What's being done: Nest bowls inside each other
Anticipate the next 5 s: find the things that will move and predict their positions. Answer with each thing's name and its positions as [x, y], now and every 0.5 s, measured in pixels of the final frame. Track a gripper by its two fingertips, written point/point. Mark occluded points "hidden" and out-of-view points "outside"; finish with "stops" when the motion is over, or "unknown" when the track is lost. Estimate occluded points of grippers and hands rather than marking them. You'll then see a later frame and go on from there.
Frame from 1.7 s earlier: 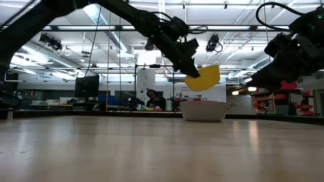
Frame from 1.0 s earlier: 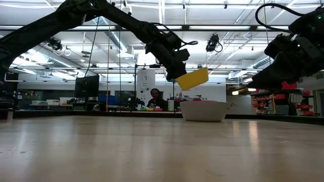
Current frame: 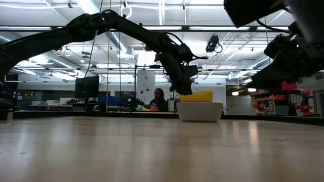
yellow bowl: [196, 99] [196, 102] [195, 105] stops
robot's left gripper: [192, 101]/[192, 101] [191, 102]/[193, 101] [195, 90]/[199, 88] [193, 70]/[195, 65] [163, 21]/[163, 10] [95, 41]/[85, 27] [52, 75]/[18, 64] [13, 62]/outside [58, 50]/[26, 34] [61, 32]/[37, 15] [25, 6]/outside
robot's right gripper: [252, 79]/[248, 86] [253, 80]/[248, 88] [253, 82]/[249, 90] [252, 84]/[248, 90] [254, 80]/[249, 86] [252, 76]/[247, 82] [255, 66]/[248, 74] [251, 54]/[245, 63] [251, 57]/[246, 67] [253, 57]/[247, 67] [254, 57]/[247, 66]

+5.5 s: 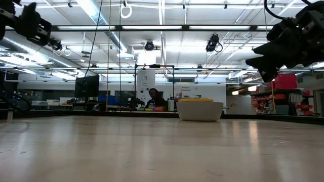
robot's left gripper: [34, 6]/outside [51, 33]/[17, 10] [76, 42]/[62, 28] [83, 50]/[70, 35] [82, 52]/[69, 38] [83, 60]/[70, 46] [83, 60]/[70, 45] [86, 54]/[72, 41] [86, 50]/[72, 43] stops
robot's right gripper: [254, 53]/[246, 63] [254, 51]/[246, 62] [253, 51]/[246, 62] [261, 21]/[248, 33] [269, 37]/[256, 48] [260, 41]/[251, 49] [259, 44]/[250, 51] stops

